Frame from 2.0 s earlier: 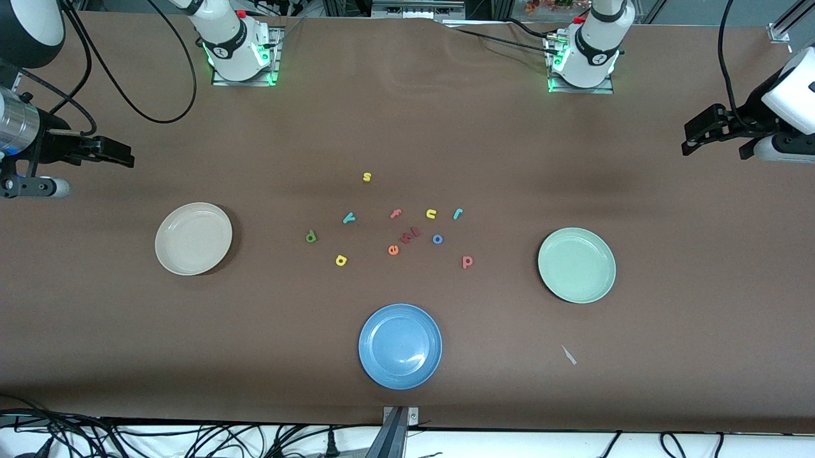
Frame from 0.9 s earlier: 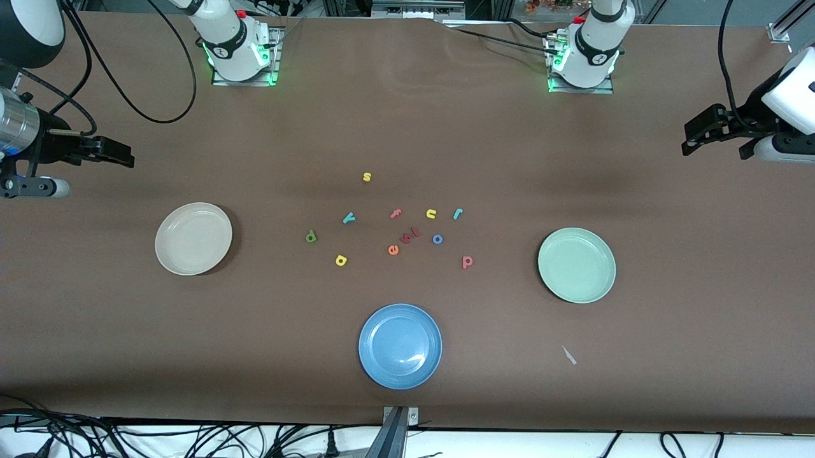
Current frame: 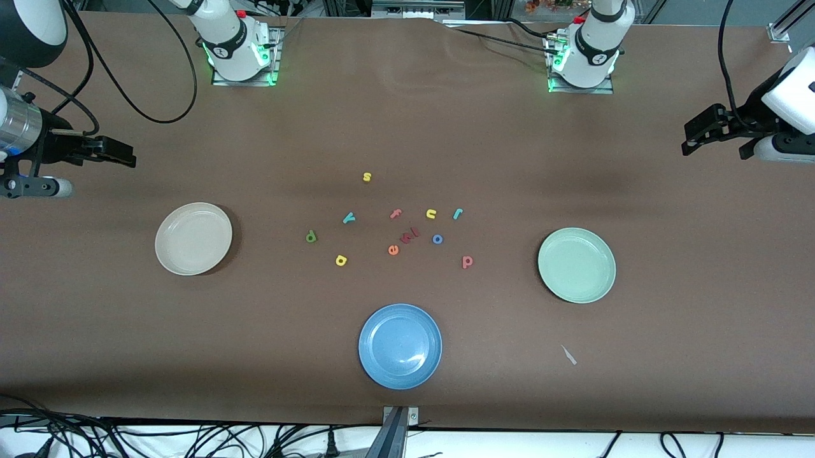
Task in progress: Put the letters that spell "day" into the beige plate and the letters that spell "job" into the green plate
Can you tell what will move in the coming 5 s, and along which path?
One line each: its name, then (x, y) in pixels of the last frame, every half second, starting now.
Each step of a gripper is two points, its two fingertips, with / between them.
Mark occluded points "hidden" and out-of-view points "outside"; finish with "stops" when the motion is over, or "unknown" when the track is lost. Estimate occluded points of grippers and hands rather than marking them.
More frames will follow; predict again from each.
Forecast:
robot's left gripper: (683, 151)/(736, 155) (683, 151)/(736, 155) (683, 151)/(736, 155) (683, 151)/(736, 155) (683, 151)/(736, 155) (683, 151)/(736, 155) (683, 151)/(736, 155) (683, 151)/(736, 155) (683, 151)/(736, 155) (683, 151)/(736, 155) (667, 154)/(719, 159)
robot's right gripper: (85, 161)/(132, 163) (86, 162)/(133, 163) (86, 162)/(134, 163) (86, 162)/(134, 163) (87, 162)/(134, 164) (87, 162)/(134, 164) (87, 162)/(134, 164) (87, 162)/(134, 164) (99, 170)/(145, 171) (146, 193)/(190, 194) (207, 214)/(246, 214)

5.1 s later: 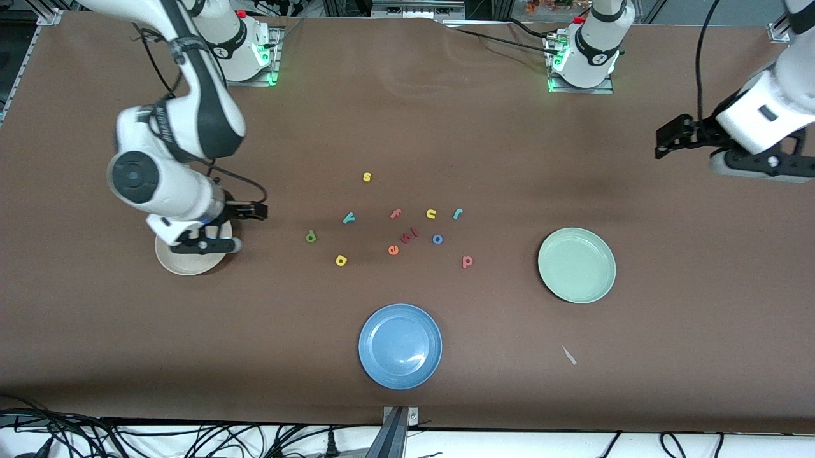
robot's left gripper: (655, 154)/(705, 160) (599, 149)/(645, 161) (534, 165)/(574, 181) (474, 181)/(509, 198) (459, 210)/(491, 223) (441, 205)/(469, 216) (449, 209)/(466, 216) (452, 210)/(461, 214) (455, 214)/(457, 215) (463, 207)/(465, 208) (524, 218)/(527, 220)
robot's right gripper: (223, 218)/(261, 217) (270, 228)/(304, 224) (287, 233)/(319, 222) (292, 243)/(322, 230) (297, 245)/(321, 235) (302, 244)/(315, 238) (304, 243)/(312, 239) (257, 243)/(267, 240) (201, 235)/(211, 235) (190, 236)/(218, 237) (249, 229)/(281, 239)

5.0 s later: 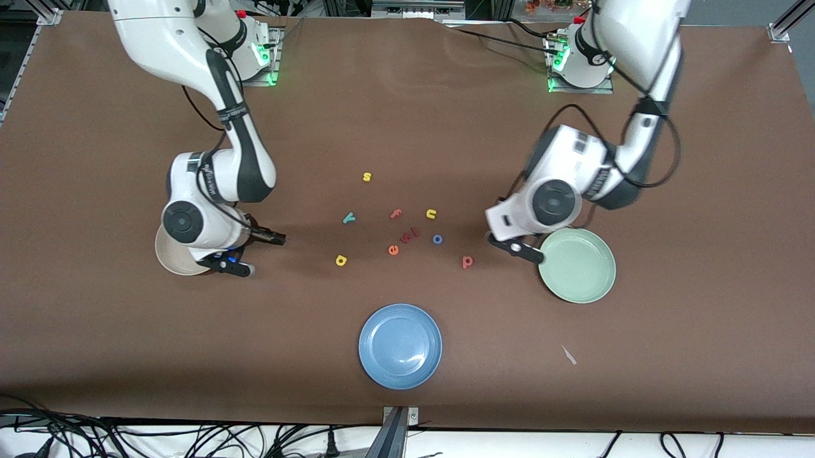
yellow letter a: (340, 260) (340, 260) (340, 260) hidden hidden hidden hidden hidden hidden hidden (215, 225)
robot's left gripper: (516, 215)/(519, 217) (585, 239)/(587, 241) (583, 246)/(585, 248) (577, 245)/(580, 248) (567, 238)/(589, 257) (552, 236)/(580, 258) (508, 237)/(542, 248) (468, 251)/(503, 254) (457, 260)/(488, 263) (453, 261)/(476, 265) (457, 261)/(476, 264)
robot's right gripper: (245, 229)/(277, 238) (281, 236)/(311, 250) (318, 248)/(348, 260) (327, 254)/(357, 264) (330, 255)/(355, 263) (333, 257)/(350, 262) (336, 259)/(345, 261) (330, 256)/(339, 259) (272, 249)/(282, 251) (225, 235)/(235, 236) (188, 224)/(205, 225)

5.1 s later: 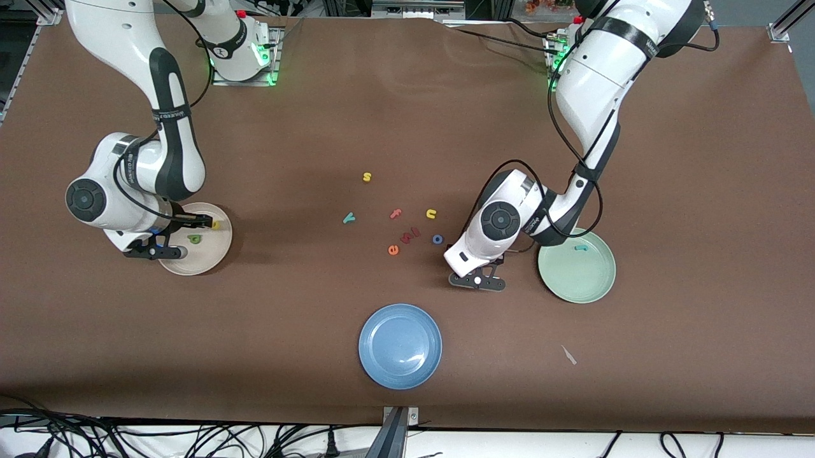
robot's left gripper: (458, 260)/(476, 263) (465, 262)/(474, 263) (494, 260)/(503, 260) (536, 256)/(546, 258) (570, 252)/(578, 256) (556, 257)/(564, 262) (548, 256)/(560, 264) (545, 252)/(575, 269) (520, 245)/(553, 257) (465, 231)/(500, 230) (426, 232)/(459, 229)
robot's right gripper: (186, 224)/(208, 225) (233, 221)/(264, 231) (291, 215)/(315, 235) (324, 211)/(343, 236) (336, 212)/(354, 237) (344, 213)/(360, 234) (350, 224)/(356, 231) (346, 227)/(350, 232) (298, 226)/(303, 230) (232, 222)/(238, 224) (178, 225)/(186, 226)

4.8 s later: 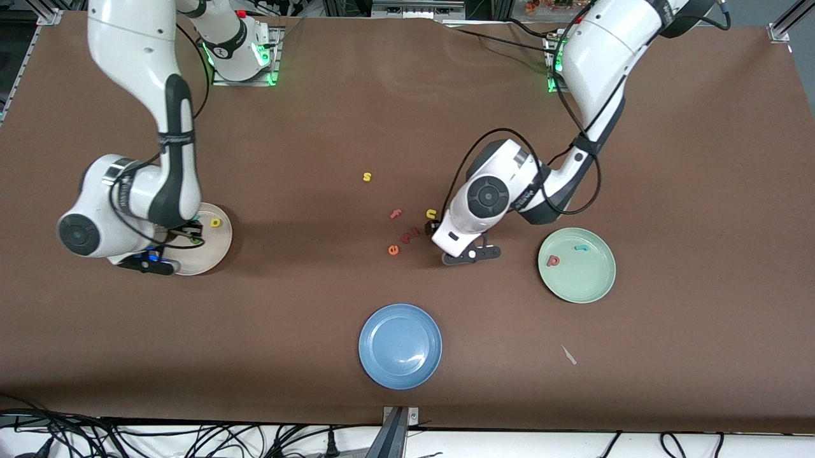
robot's left gripper: (435, 231)/(468, 227) (424, 232)/(457, 229) (426, 236)/(450, 235) (425, 241)/(444, 239) (426, 242)/(441, 241) (429, 239)/(442, 238) (433, 238)/(442, 238) (428, 236)/(444, 235) stops
robot's right gripper: (189, 223)/(195, 224) (180, 229)/(204, 234) (204, 229)/(238, 239) (219, 221)/(255, 232) (217, 219)/(253, 227) (180, 215)/(219, 220) (118, 173)/(161, 178) (104, 159)/(150, 162) (91, 157)/(137, 161) (93, 155)/(139, 158) (97, 155)/(144, 157)

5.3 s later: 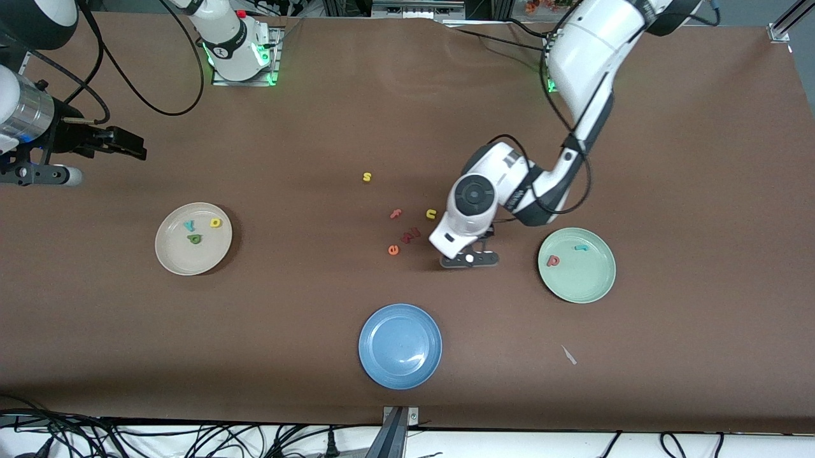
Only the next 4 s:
robot's left gripper: (456, 238)/(465, 238) (516, 253)/(525, 255) (570, 265)/(579, 269) (571, 271)/(579, 274) (568, 269)/(587, 277) (581, 251)/(618, 266) (627, 234)/(676, 249) (668, 219)/(723, 231) (673, 168)/(727, 172)

